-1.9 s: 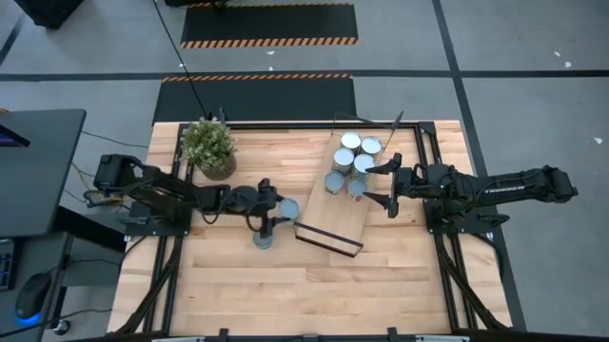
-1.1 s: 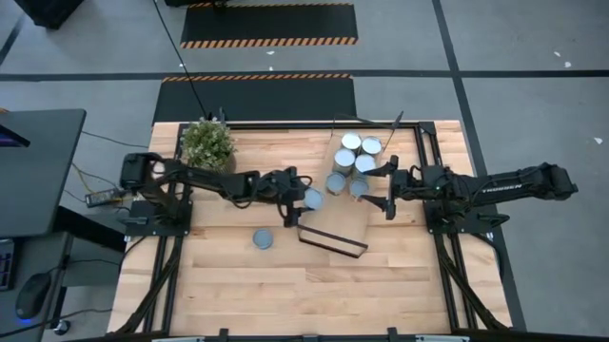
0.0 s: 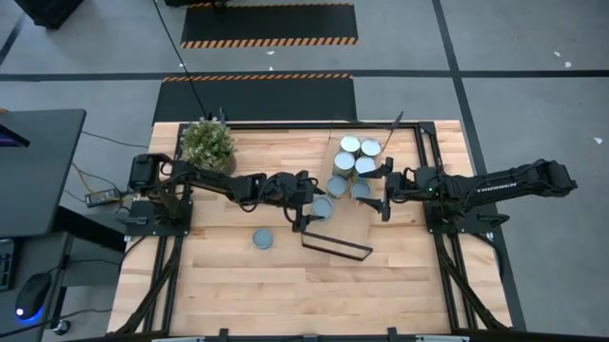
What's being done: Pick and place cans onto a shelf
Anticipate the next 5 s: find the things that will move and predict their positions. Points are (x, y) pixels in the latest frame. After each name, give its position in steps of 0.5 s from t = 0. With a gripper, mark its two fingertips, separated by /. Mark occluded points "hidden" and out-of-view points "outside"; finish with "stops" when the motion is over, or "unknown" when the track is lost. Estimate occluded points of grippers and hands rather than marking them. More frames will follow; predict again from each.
teal can: (263, 238) (263, 238) (263, 238) (263, 238) (263, 238) (263, 238) hidden hidden hidden (289, 220) (306, 218)
robot's left gripper: (325, 195)/(325, 218) (317, 190)/(316, 213) (314, 188)/(313, 211) (316, 186)/(317, 209) (278, 209)/(281, 230) (251, 226)/(254, 250) (252, 228)/(257, 251) (260, 227)/(265, 248) (264, 226)/(267, 243) (287, 211)/(289, 228) (307, 208)/(305, 226)

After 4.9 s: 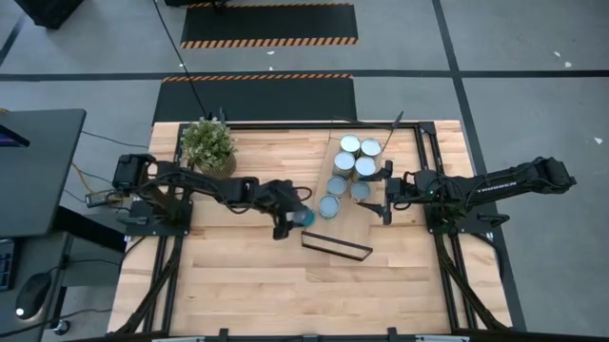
teal can: (304, 218) (316, 220) (317, 224) stops
robot's left gripper: (303, 208)/(302, 226) (316, 210)/(313, 229) (318, 217)/(315, 235) (318, 218)/(315, 236) (317, 218)/(314, 237) (317, 216)/(315, 236) (316, 219)/(313, 238) (316, 218)/(313, 241) (316, 215)/(312, 238) (308, 211)/(304, 234) (304, 196)/(305, 219)

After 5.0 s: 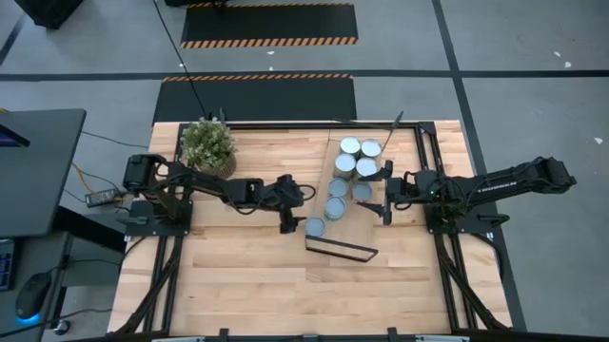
robot's left gripper: (304, 196)/(305, 219) (310, 202)/(312, 225) (315, 202)/(316, 224) (316, 191)/(318, 214) (319, 189)/(321, 212) (318, 192)/(319, 215) (310, 184)/(311, 208) (304, 194)/(304, 218) (270, 179)/(272, 203) (248, 174)/(251, 197) (238, 178)/(240, 201)
robot's right gripper: (357, 203)/(358, 180) (357, 202)/(358, 180) (356, 206)/(356, 184) (348, 207)/(349, 185) (344, 208)/(345, 185) (346, 202)/(350, 180) (363, 200)/(368, 177) (377, 216)/(375, 191) (390, 208)/(389, 183) (388, 211)/(385, 187) (387, 198)/(388, 175)

